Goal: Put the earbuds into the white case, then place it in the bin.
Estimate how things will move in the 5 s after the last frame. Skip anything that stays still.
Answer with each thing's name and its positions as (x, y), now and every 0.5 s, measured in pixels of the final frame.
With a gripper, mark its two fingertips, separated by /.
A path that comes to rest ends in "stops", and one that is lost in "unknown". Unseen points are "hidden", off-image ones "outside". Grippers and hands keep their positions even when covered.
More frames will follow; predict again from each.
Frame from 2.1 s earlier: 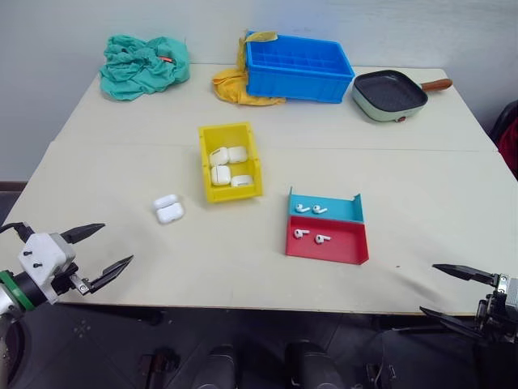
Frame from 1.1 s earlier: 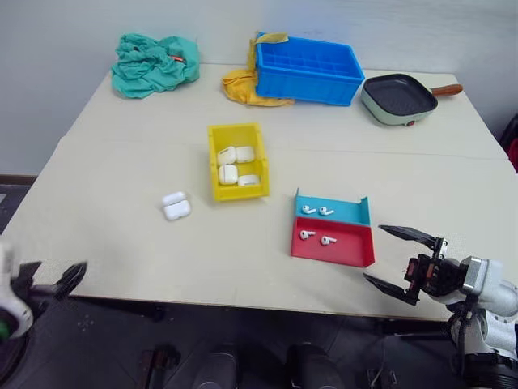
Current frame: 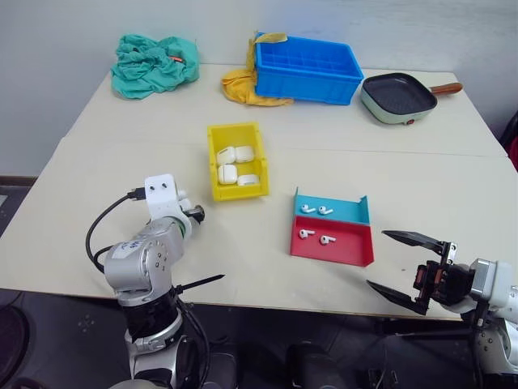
white earbud charging case: (176, 205) (176, 205) (177, 204) (205, 204) (241, 204) (251, 216) (240, 229) (240, 230) (243, 231) stops
left gripper: (158, 211)/(197, 207) (157, 214)/(197, 205) (166, 213)/(191, 207) (198, 205)/(218, 214) (239, 195)/(254, 224) (250, 203)/(264, 240) (239, 214)/(254, 252) (239, 216)/(253, 251) stops
right gripper: (381, 232)/(366, 280) (381, 226)/(364, 275) (381, 229)/(363, 276) (411, 246)/(390, 289) (450, 271)/(425, 307) (424, 263)/(404, 294) (342, 236)/(335, 262) (329, 233)/(326, 251) (321, 232)/(320, 248) (325, 234)/(323, 249) (328, 235)/(326, 249)

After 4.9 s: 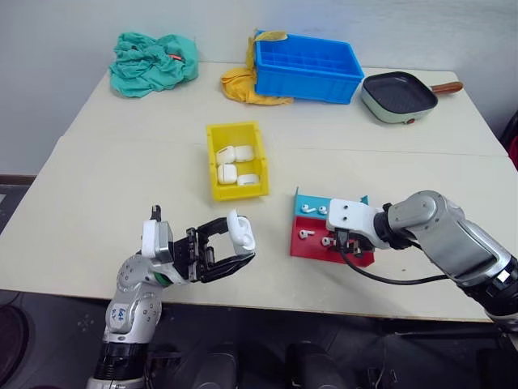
white earbud charging case: (241, 233) (241, 234) (241, 235) (240, 235) (243, 230) (258, 205) (269, 189) (271, 188) (273, 192) (265, 195) (250, 222)
white earbud: (328, 241) (326, 241) (326, 241) (327, 241) (326, 231) (315, 181) (293, 157) (279, 169) (279, 173) (270, 185) (255, 212)
left gripper: (240, 219)/(255, 254) (240, 220)/(255, 255) (239, 220)/(255, 256) (239, 221)/(254, 257) (242, 216)/(257, 253) (257, 191)/(274, 233) (267, 174)/(285, 219) (269, 174)/(288, 219) (270, 177)/(289, 222) (263, 180)/(281, 223) (247, 207)/(264, 245)
right gripper: (329, 235)/(327, 249) (326, 235)/(325, 250) (325, 236)/(324, 247) (324, 236)/(323, 245) (322, 225)/(321, 234) (312, 169)/(308, 182) (289, 142)/(285, 159) (275, 155)/(270, 172) (279, 158)/(274, 181) (322, 174)/(310, 223) (437, 235)/(416, 264)

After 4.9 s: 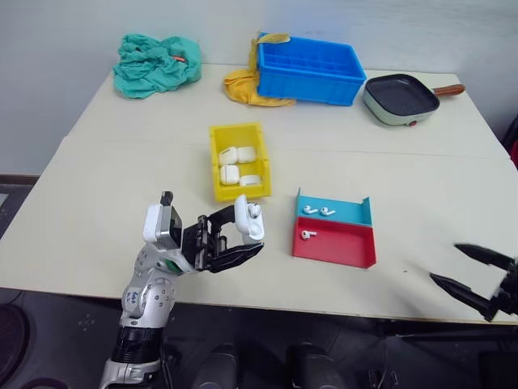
white earbud charging case: (249, 220) (251, 227) (242, 227) (239, 227) (240, 226) (242, 224) (243, 222) (262, 210) (273, 205) (280, 203) (283, 207)
white earbud: (255, 211) (255, 217) (246, 218) (242, 218) (243, 217) (245, 215) (246, 212) (266, 199) (277, 193) (283, 191) hidden
white earbud: (326, 211) (326, 211) (324, 210) (322, 209) (323, 209) (326, 206) (330, 202) (341, 160) (322, 167) (294, 193) hidden
left gripper: (247, 205)/(264, 244) (249, 213)/(265, 250) (241, 213)/(257, 248) (238, 213)/(254, 247) (239, 212)/(255, 246) (240, 210)/(257, 244) (241, 208)/(259, 243) (259, 193)/(278, 235) (270, 188)/(290, 231) (277, 187)/(296, 230) (281, 191)/(297, 231)
right gripper: (454, 246)/(429, 275) (371, 194)/(364, 222) (337, 191)/(337, 213) (320, 194)/(323, 214) (316, 197)/(319, 215) (319, 196)/(322, 212) (324, 196)/(325, 207) (337, 151)/(339, 162) (319, 158)/(321, 170) (292, 185)/(294, 197) (298, 195)/(298, 208)

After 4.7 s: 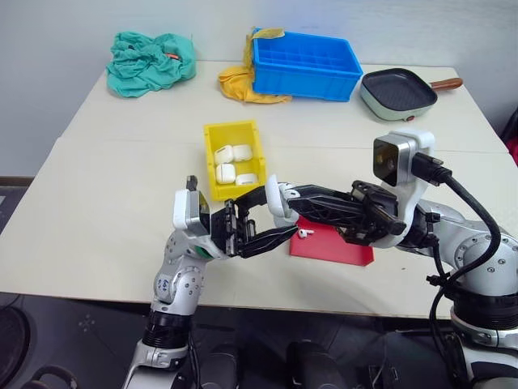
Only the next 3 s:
white earbud charging case: (281, 203) (285, 210) (289, 217) (296, 229) (272, 206) (228, 144) (240, 165)
left gripper: (278, 186)/(298, 228) (283, 194)/(297, 233) (288, 202)/(296, 239) (296, 213)/(302, 246) (272, 191)/(281, 222) (218, 133)/(240, 149) (214, 127)/(238, 151)
right gripper: (287, 190)/(288, 202) (305, 198)/(304, 212) (324, 207)/(320, 223) (307, 212)/(306, 218) (353, 226)/(346, 236) (426, 200)/(391, 234) (405, 207)/(371, 246)

